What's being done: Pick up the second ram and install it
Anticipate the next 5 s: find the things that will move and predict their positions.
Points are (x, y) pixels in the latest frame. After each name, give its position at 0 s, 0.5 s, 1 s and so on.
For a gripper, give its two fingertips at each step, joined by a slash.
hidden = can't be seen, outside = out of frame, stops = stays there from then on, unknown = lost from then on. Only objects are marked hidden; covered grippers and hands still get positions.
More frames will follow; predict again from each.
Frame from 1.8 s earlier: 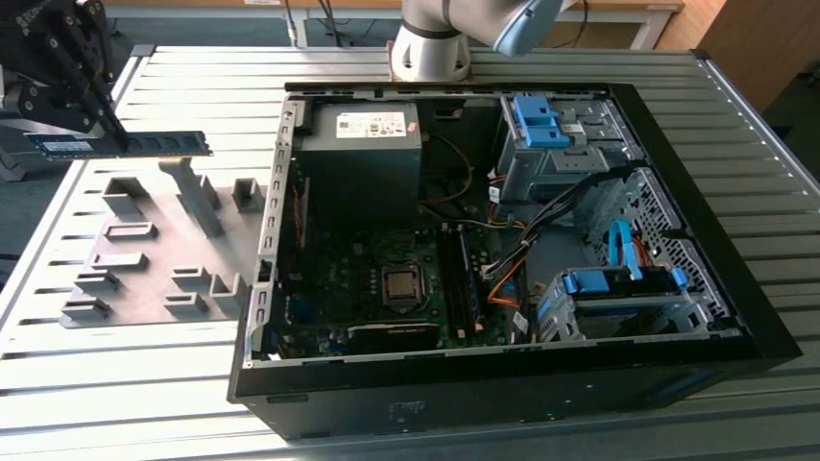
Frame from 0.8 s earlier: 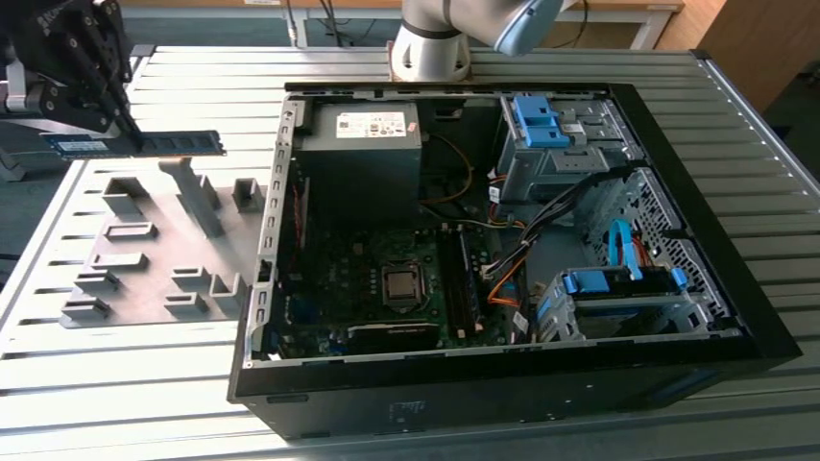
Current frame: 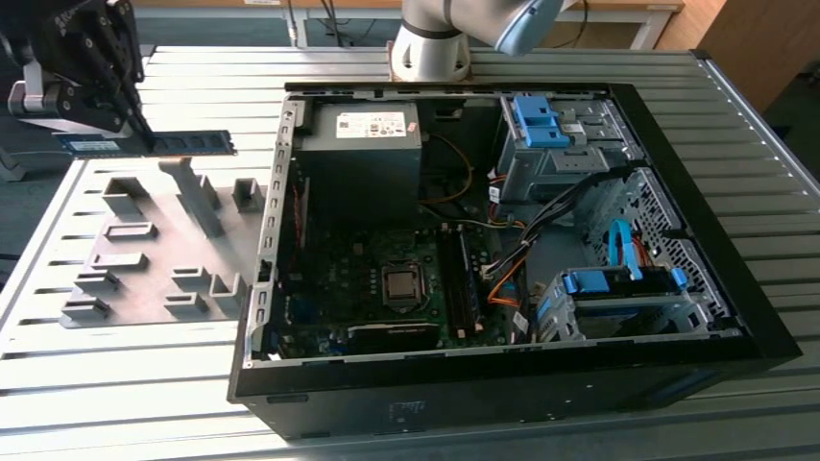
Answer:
blue RAM stick: (145, 143) (152, 143) (158, 143) (165, 143) (174, 143) (183, 142) (197, 142) (211, 141) (225, 141) (245, 141) (265, 141)
gripper: (147, 150)/(145, 154) (154, 150)/(152, 154) (160, 150)/(159, 154) (167, 150)/(166, 154) (175, 150)/(173, 154) (183, 150)/(182, 153) (193, 150)/(192, 153) (207, 149)/(206, 153) (223, 149)/(222, 153) (242, 149)/(241, 153) (261, 149)/(260, 152)

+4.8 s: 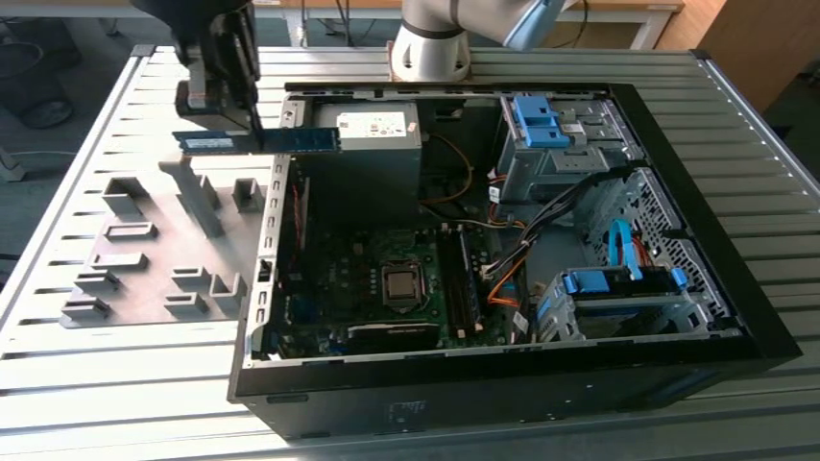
blue RAM stick: (258, 141) (277, 140) (296, 139) (314, 139) (332, 138) (350, 138) (369, 138) (388, 138) (409, 137) (424, 137) (426, 137)
gripper: (253, 149)/(253, 152) (272, 149)/(272, 152) (291, 148)/(290, 152) (308, 148)/(307, 152) (326, 148)/(325, 151) (344, 148)/(344, 151) (362, 147)/(362, 151) (381, 147)/(381, 151) (401, 147)/(401, 150) (417, 146)/(417, 150) (418, 146)/(418, 150)

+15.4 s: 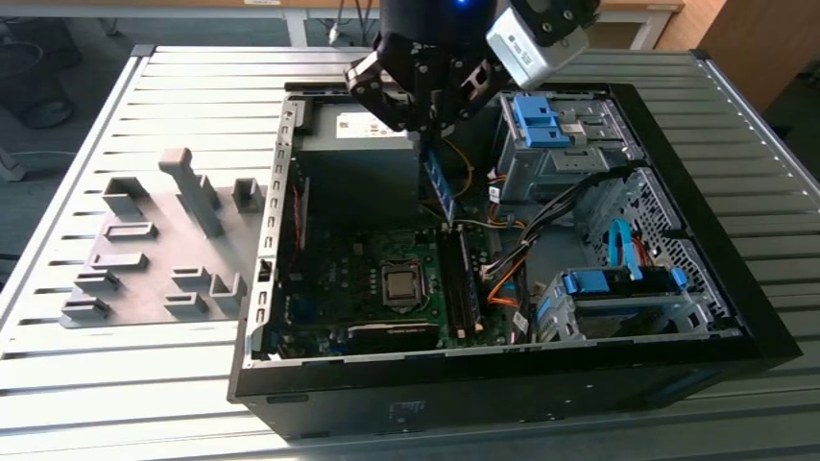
blue RAM stick: (429, 156) (429, 158) (428, 159) (438, 168) (447, 178) (451, 184) (457, 192) (464, 200) (464, 204) (464, 209) (464, 213)
gripper: (428, 161)/(424, 162) (428, 162)/(424, 163) (429, 163)/(425, 164) (440, 166)/(436, 167) (447, 173)/(443, 173) (451, 179)/(447, 179) (456, 185)/(452, 185) (463, 190)/(459, 190) (463, 196)/(459, 196) stops

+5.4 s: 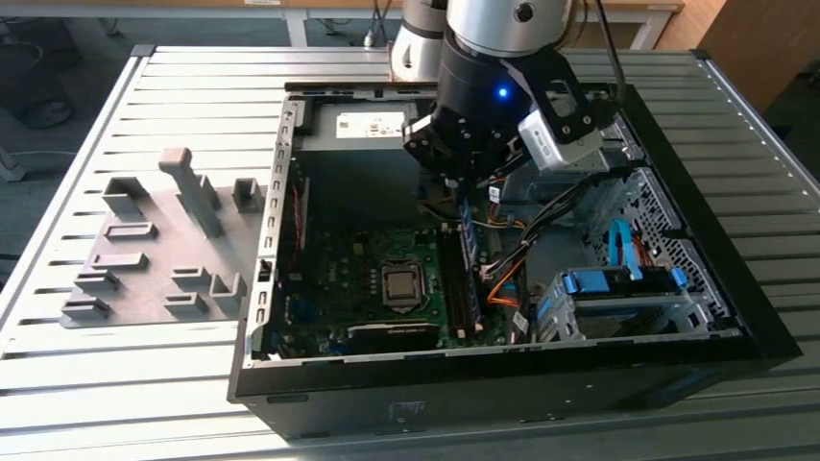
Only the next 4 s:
blue RAM stick: (464, 216) (463, 226) (463, 233) (464, 238) (464, 245) (465, 252) (466, 260) (466, 267) (466, 275)
gripper: (463, 203)/(459, 204) (461, 212)/(457, 212) (460, 218)/(456, 218) (460, 223)/(457, 223) (459, 227)/(456, 227) (460, 234)/(456, 234) (463, 239)/(459, 239) (462, 246)/(458, 246) (461, 253)/(457, 253)

